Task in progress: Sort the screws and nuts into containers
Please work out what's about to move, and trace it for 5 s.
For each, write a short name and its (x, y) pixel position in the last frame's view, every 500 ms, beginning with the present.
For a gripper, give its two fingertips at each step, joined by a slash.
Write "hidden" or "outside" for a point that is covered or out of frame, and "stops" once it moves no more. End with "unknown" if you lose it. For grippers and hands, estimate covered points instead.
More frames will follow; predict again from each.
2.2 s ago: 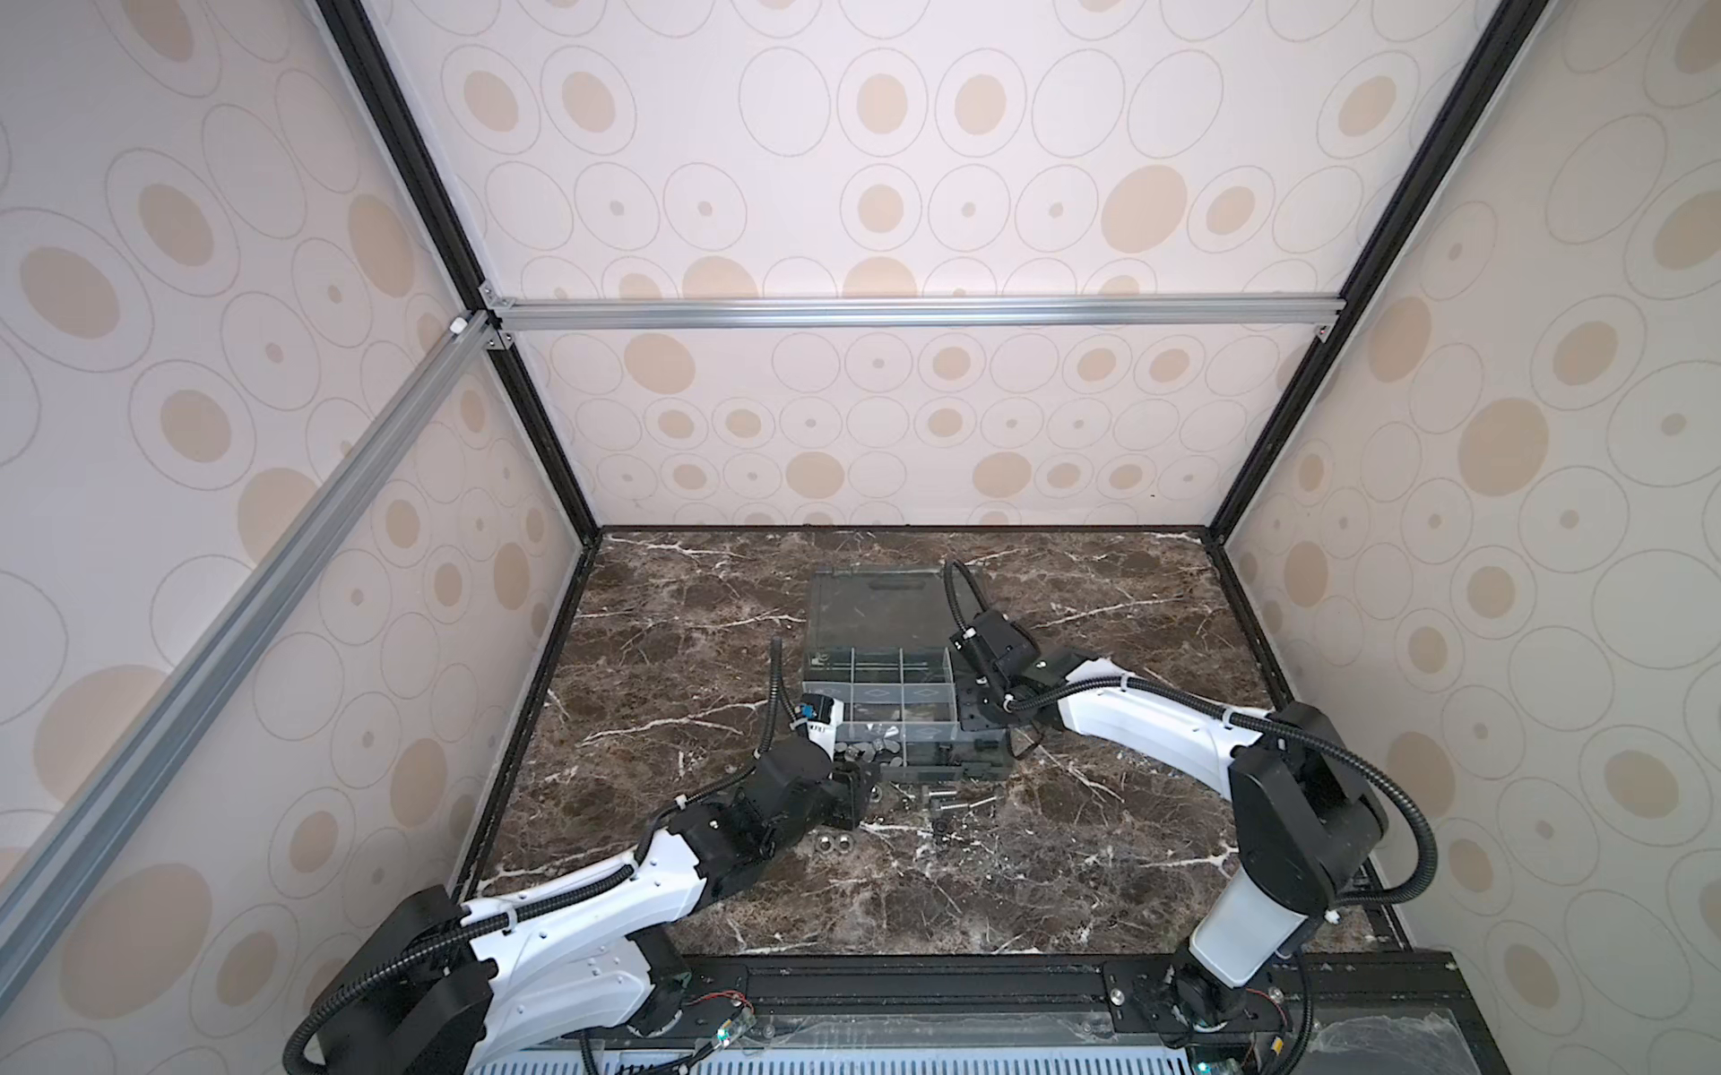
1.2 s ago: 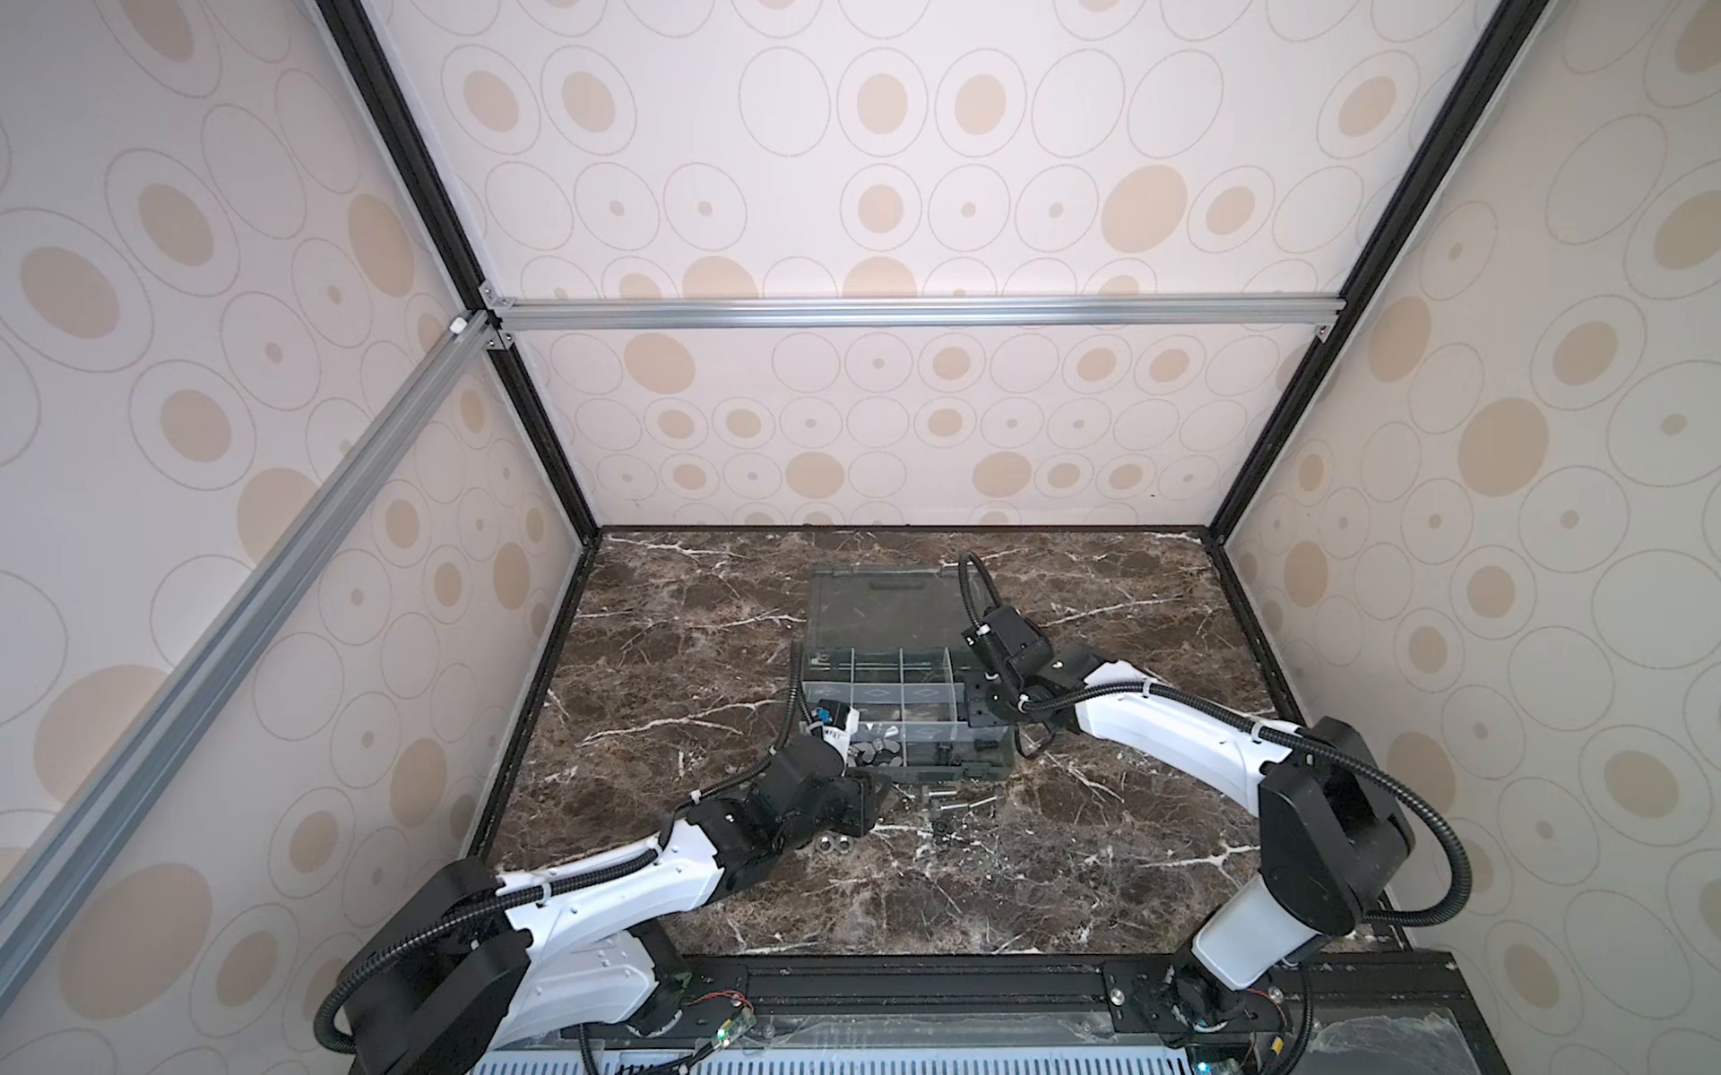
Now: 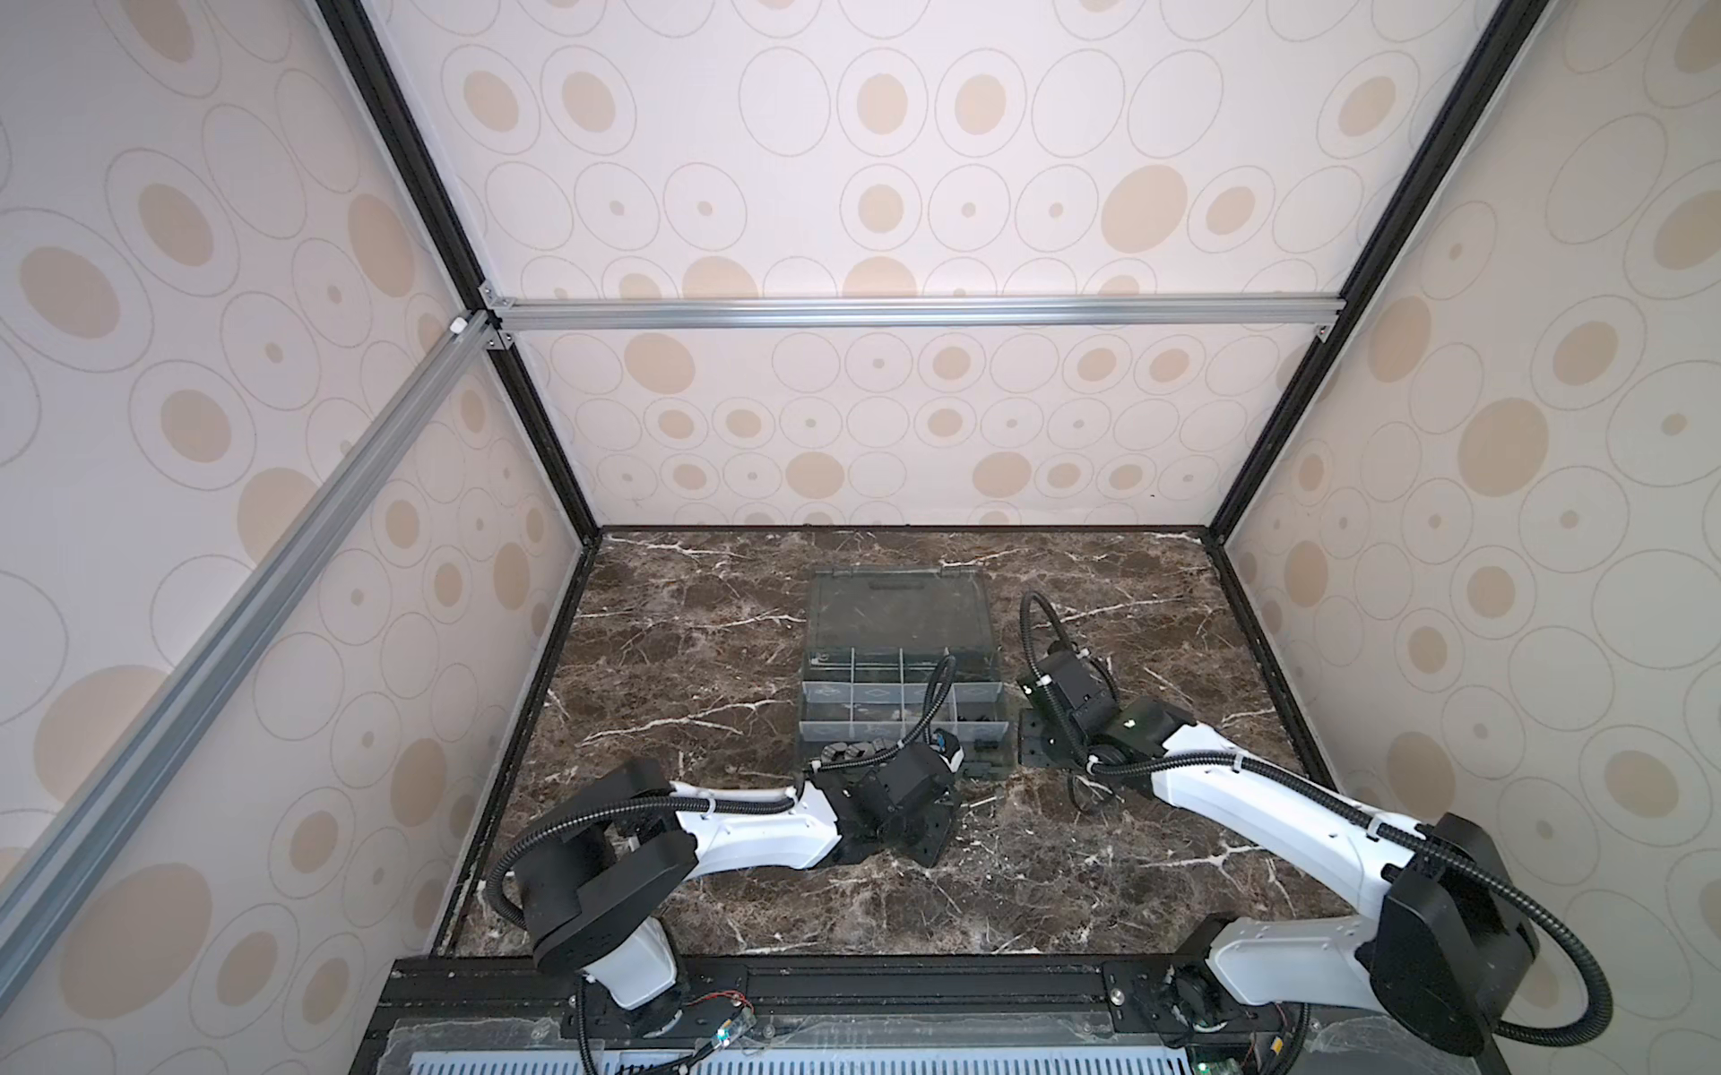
left gripper: (952, 814)/(955, 833) (959, 817)/(960, 836) (970, 817)/(969, 836) (978, 817)/(976, 836) (981, 817)/(979, 833) (988, 774)/(984, 790) (996, 727)/(991, 743) (989, 713)/(985, 730) (961, 716)/(960, 733) (925, 723)/(929, 738) (902, 730)/(911, 743)
right gripper: (1022, 752)/(1033, 763) (1022, 755)/(1033, 766) (1022, 755)/(1033, 766) (1022, 755)/(1033, 766) (1024, 753)/(1035, 763) (1045, 756)/(1056, 768) (1067, 760)/(1078, 773) (1069, 762)/(1079, 775) (1048, 772)/(1058, 785) (1027, 787)/(1038, 800) (1014, 795)/(1025, 808)

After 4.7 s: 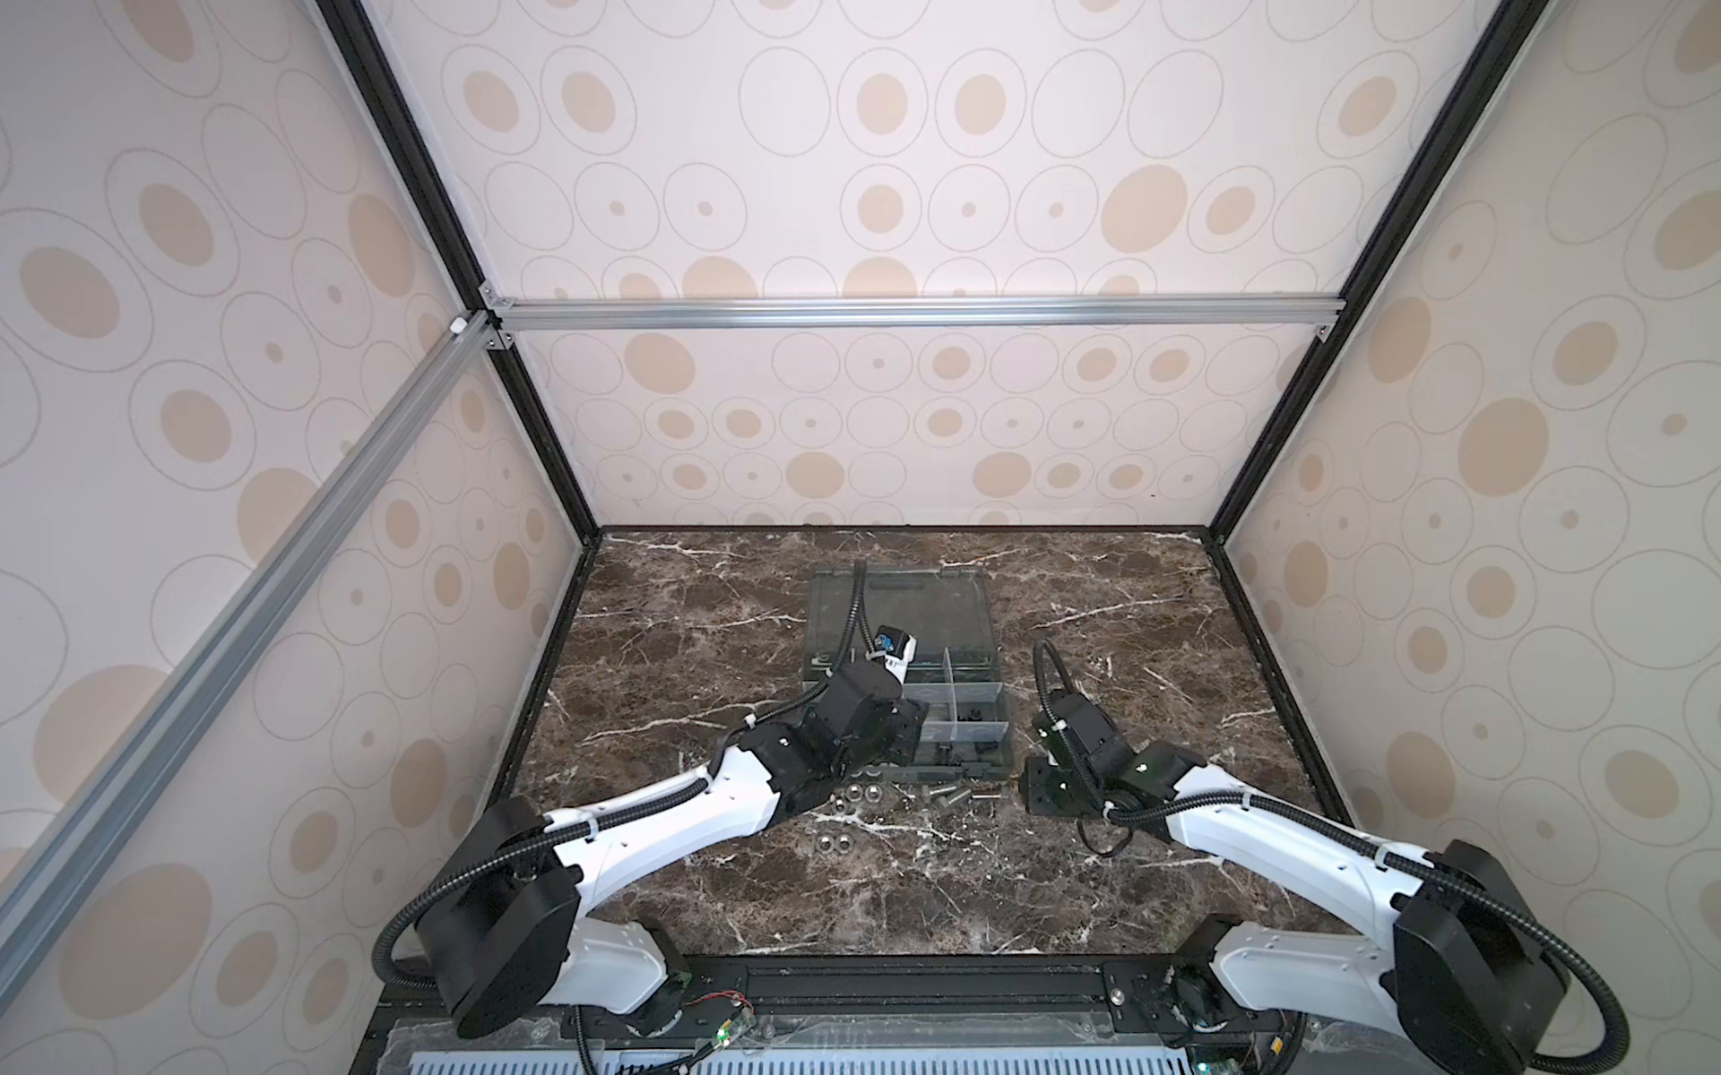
left gripper: (909, 726)/(917, 739) (897, 734)/(906, 747) (885, 742)/(895, 755) (885, 742)/(895, 755) (882, 742)/(893, 755) (875, 747)/(888, 760) (869, 751)/(884, 764) (866, 752)/(882, 766) (864, 752)/(880, 766) (850, 761)/(866, 775) (852, 762)/(868, 776)
right gripper: (1022, 793)/(1033, 806) (1007, 797)/(1019, 809) (992, 801)/(1006, 812) (992, 801)/(1006, 812) (992, 806)/(1006, 817) (1002, 820)/(1016, 830) (1007, 833)/(1021, 843) (1004, 843)/(1016, 849) (979, 777)/(990, 783) (924, 730)/(935, 736) (926, 724)/(937, 730)

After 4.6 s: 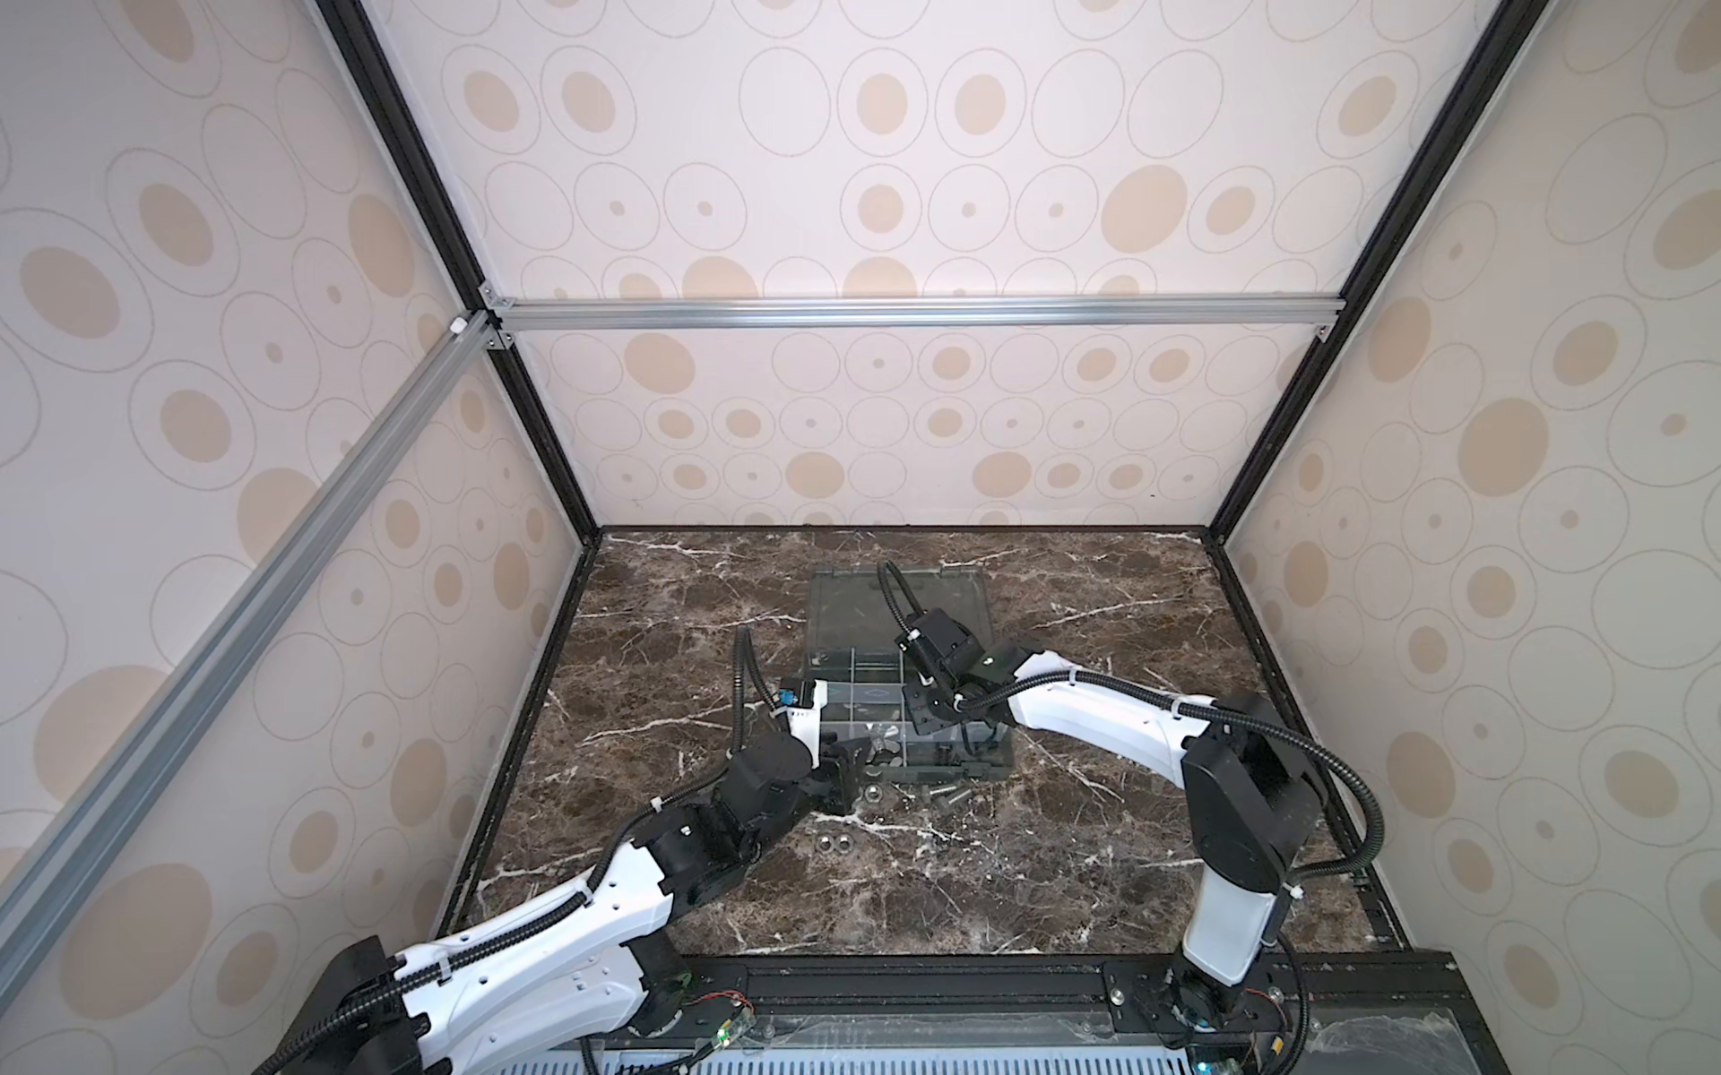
left gripper: (847, 763)/(863, 777) (853, 762)/(869, 776) (860, 761)/(876, 775) (890, 764)/(901, 779) (954, 773)/(953, 792) (988, 783)/(979, 802) (992, 795)/(981, 814) (992, 813)/(981, 830) (997, 821)/(986, 835) (998, 822)/(987, 836) (998, 804)/(988, 818)
right gripper: (912, 723)/(922, 728) (929, 724)/(941, 730) (947, 725)/(960, 732) (986, 744)/(999, 754) (1053, 788)/(1064, 801) (1081, 809)/(1094, 820) (1081, 809)/(1095, 820) (1085, 814)/(1099, 827) (1091, 816)/(1104, 830) (1094, 827)/(1108, 841) (1108, 842)/(1121, 856)

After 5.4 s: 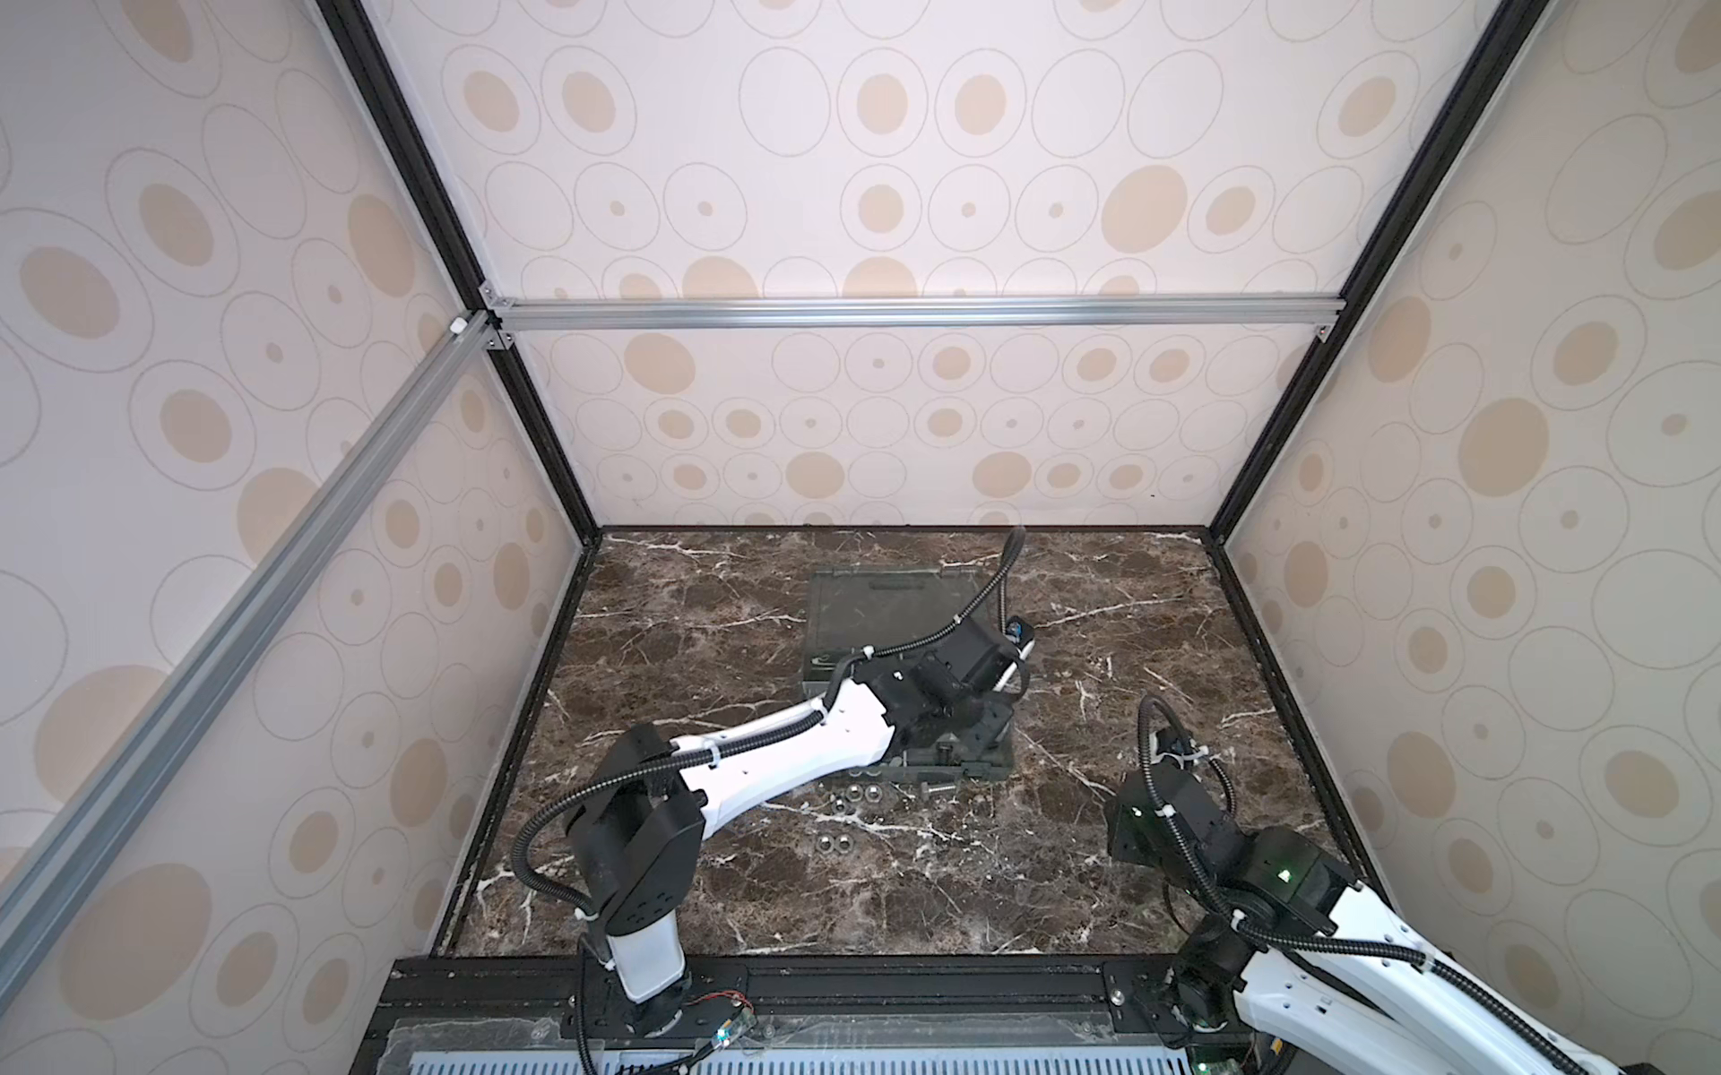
left gripper: (1000, 726)/(992, 742) (962, 697)/(952, 711) (953, 696)/(942, 709) (950, 698)/(939, 712) (938, 705)/(930, 719) (892, 728)/(895, 741) (843, 747)/(855, 758) stops
right gripper: (1108, 847)/(1121, 860) (1096, 837)/(1110, 851) (1090, 833)/(1103, 847) (1087, 833)/(1100, 847) (1071, 827)/(1085, 840) (1010, 807)/(1023, 818) (933, 806)/(946, 817) (913, 809)/(926, 817) (911, 807)/(922, 815) (908, 807)/(919, 815) (904, 747)/(915, 752)

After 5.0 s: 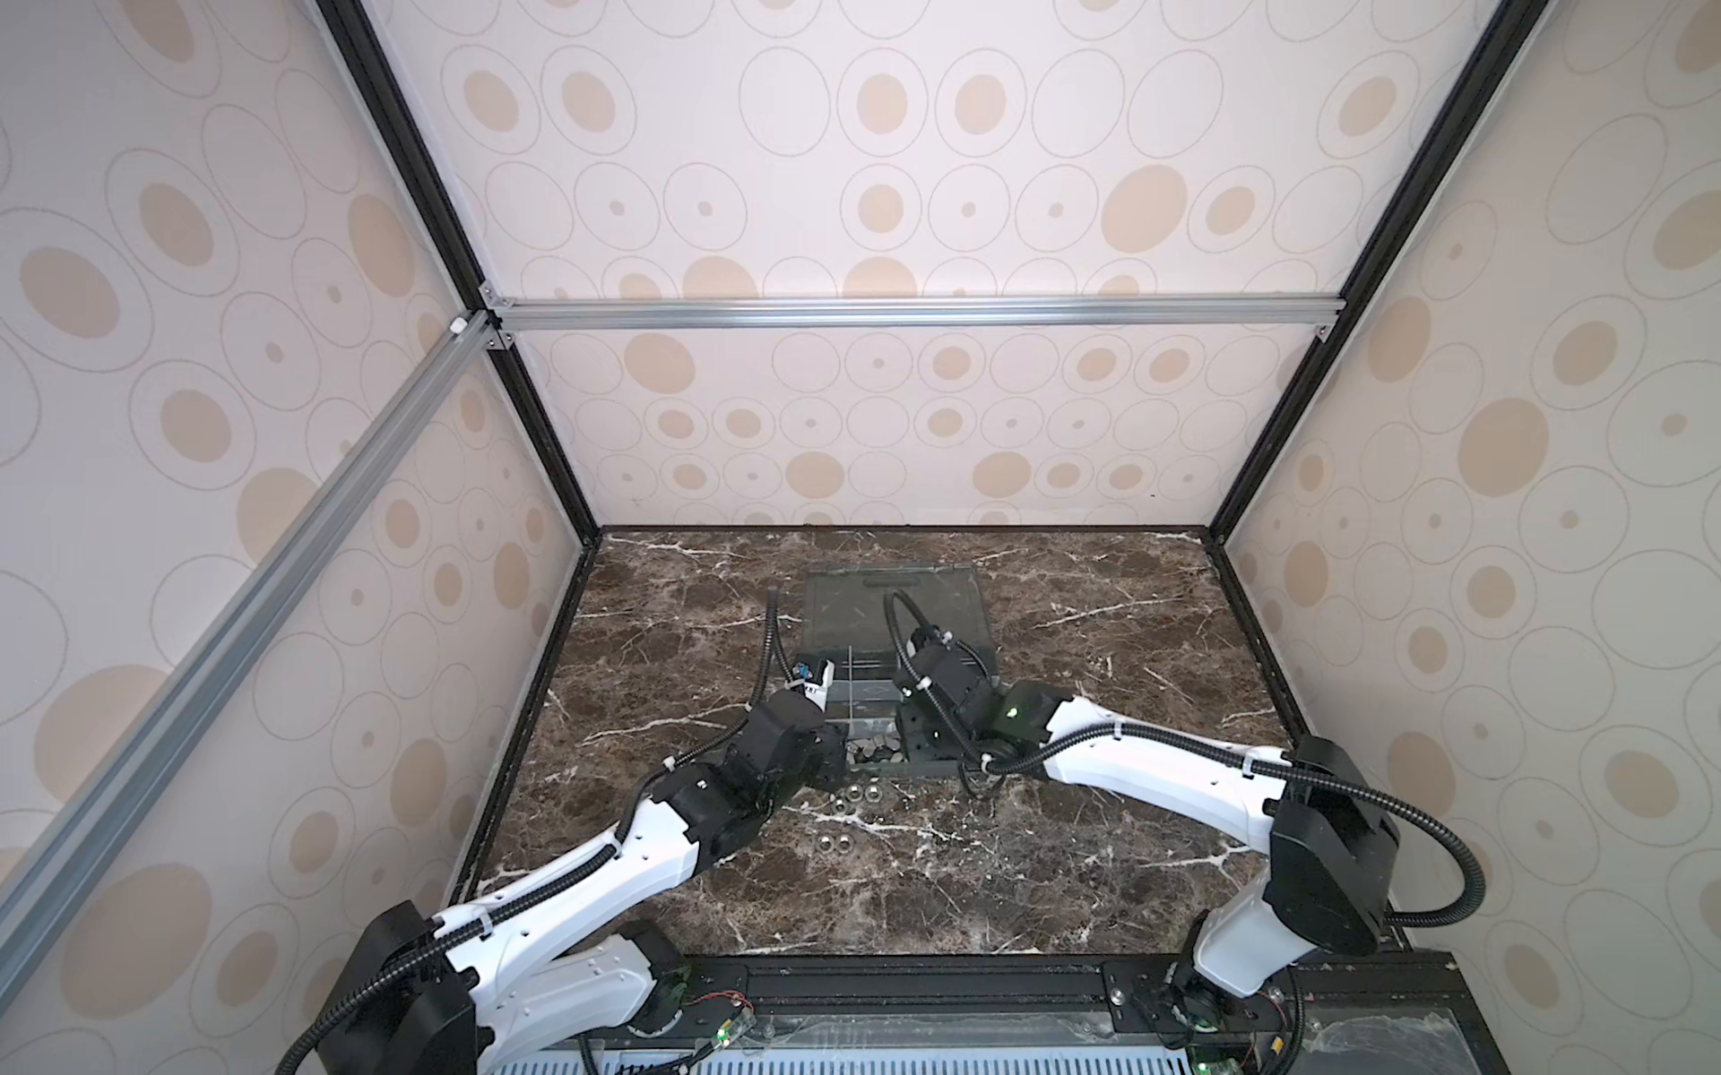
left gripper: (831, 752)/(844, 763) (823, 761)/(836, 771) (823, 761)/(836, 771) (823, 761)/(836, 771) (817, 769)/(831, 779) (816, 780)/(829, 791) (818, 793)/(830, 804) (819, 806)/(829, 816) (817, 819)/(828, 830) (815, 830)/(826, 841) (813, 834)/(824, 844)
right gripper: (904, 750)/(914, 755) (909, 709)/(920, 715) (906, 709)/(917, 715) (909, 707)/(922, 715) (917, 715)/(930, 723) (948, 744)/(961, 754) (968, 760)/(981, 771) (979, 768)/(993, 779) (987, 775)/(1001, 786) (995, 785)/(1008, 795) (1002, 789)/(1015, 802)

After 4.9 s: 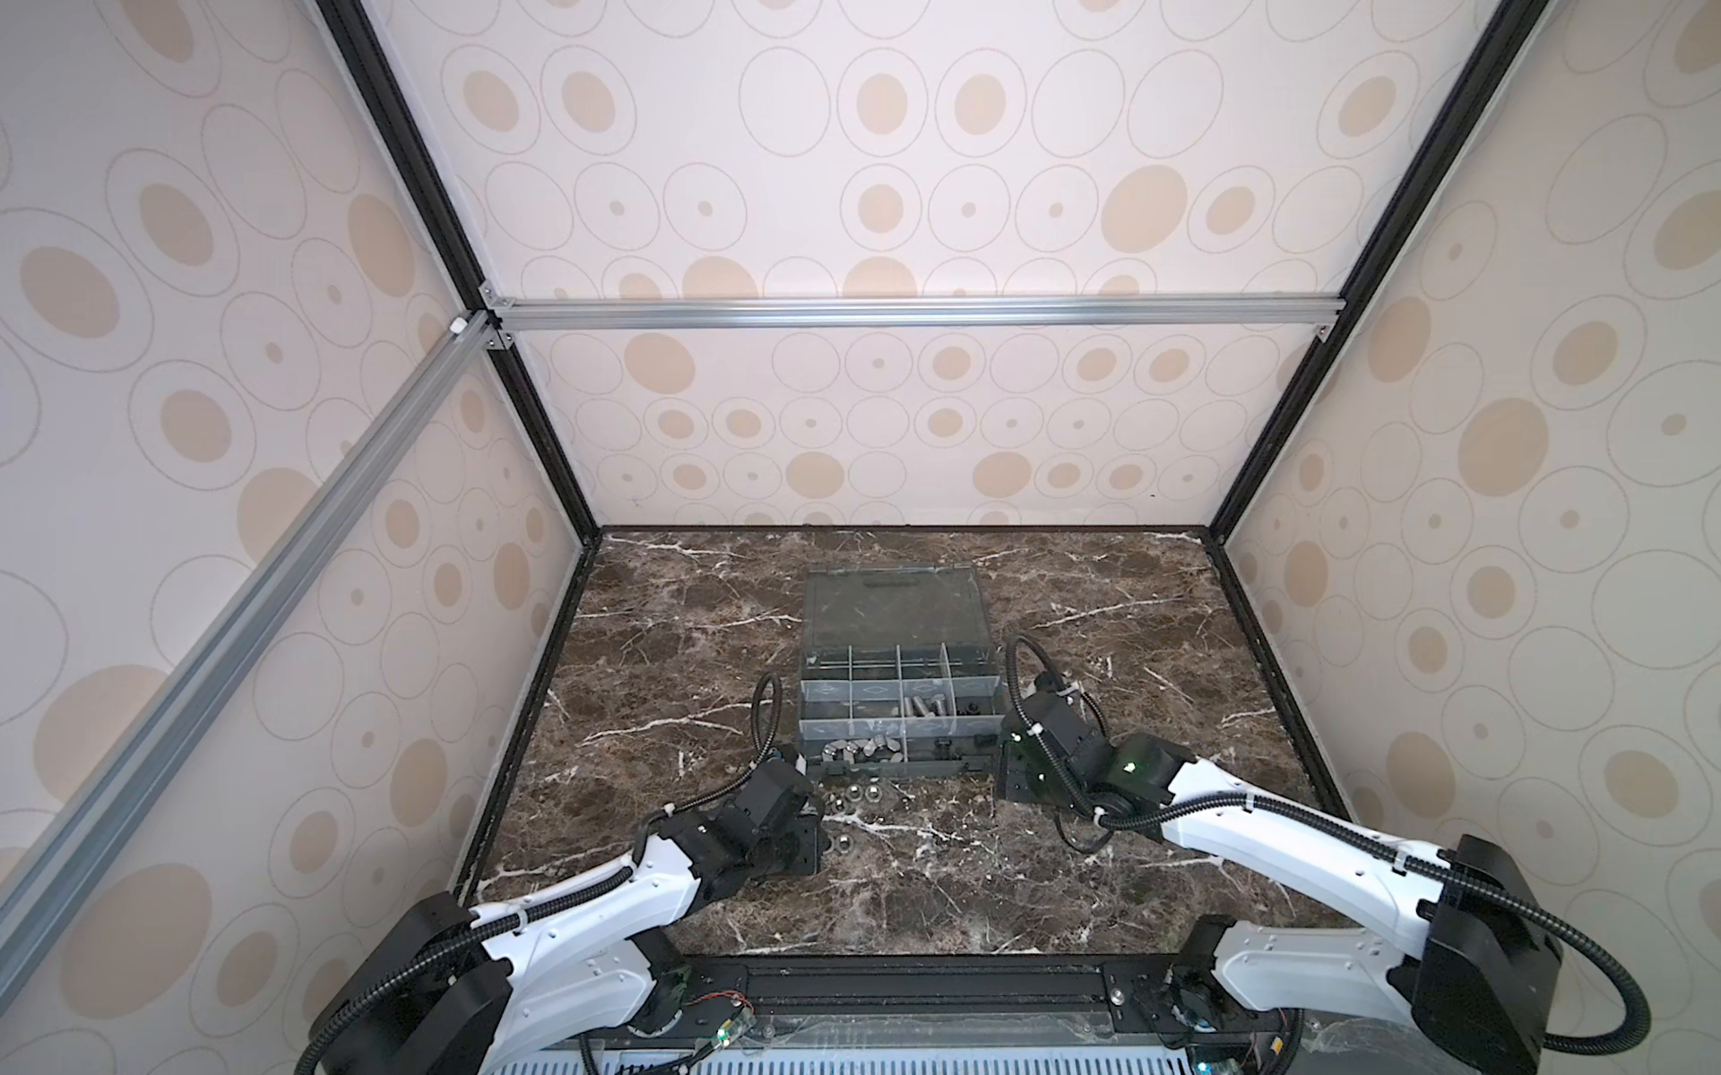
left gripper: (815, 833)/(826, 844) (808, 835)/(819, 846) (811, 836)/(822, 847) (827, 834)/(836, 844) (863, 780)/(871, 791) (886, 724)/(894, 735) (878, 698)/(887, 709) (872, 699)/(884, 709) (842, 708)/(857, 720) (787, 719)/(806, 740) (755, 736)/(776, 764)
right gripper: (1000, 787)/(1014, 801) (1007, 794)/(1021, 808) (1011, 798)/(1024, 811) (1011, 800)/(1025, 814) (1013, 802)/(1026, 816) (1017, 804)/(1030, 817) (1022, 804)/(1035, 817) (1016, 807)/(1029, 821) (956, 807)/(971, 820) (872, 820)/(888, 835) (838, 840)/(855, 856)

